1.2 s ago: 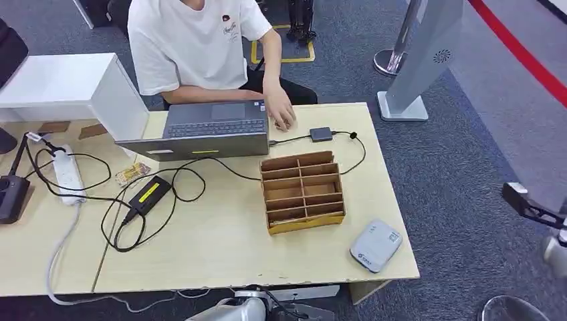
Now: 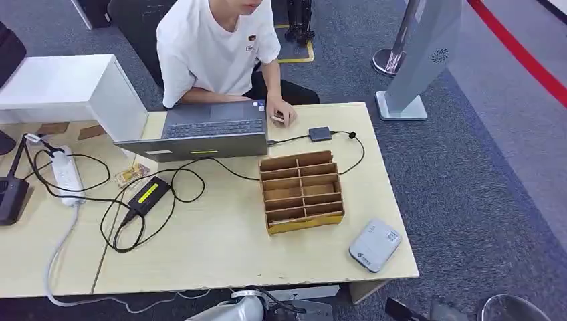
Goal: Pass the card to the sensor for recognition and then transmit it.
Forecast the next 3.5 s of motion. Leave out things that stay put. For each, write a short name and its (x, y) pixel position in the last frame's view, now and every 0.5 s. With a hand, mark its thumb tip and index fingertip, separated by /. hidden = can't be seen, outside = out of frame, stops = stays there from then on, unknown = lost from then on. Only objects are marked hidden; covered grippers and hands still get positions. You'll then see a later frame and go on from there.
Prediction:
left hand: (246, 98)/(253, 102) (238, 98)/(245, 103) (230, 98)/(237, 103) (222, 98)/(229, 104) (224, 97)/(232, 103) (234, 96)/(243, 102) (226, 98)/(235, 103) (216, 100)/(223, 106)
right hand: (272, 116)/(285, 125) (272, 119)/(286, 126) (271, 122)/(286, 128) (266, 118)/(279, 122) (221, 90)/(225, 97) (174, 80)/(176, 90) (175, 86)/(177, 99) (178, 89)/(180, 103)

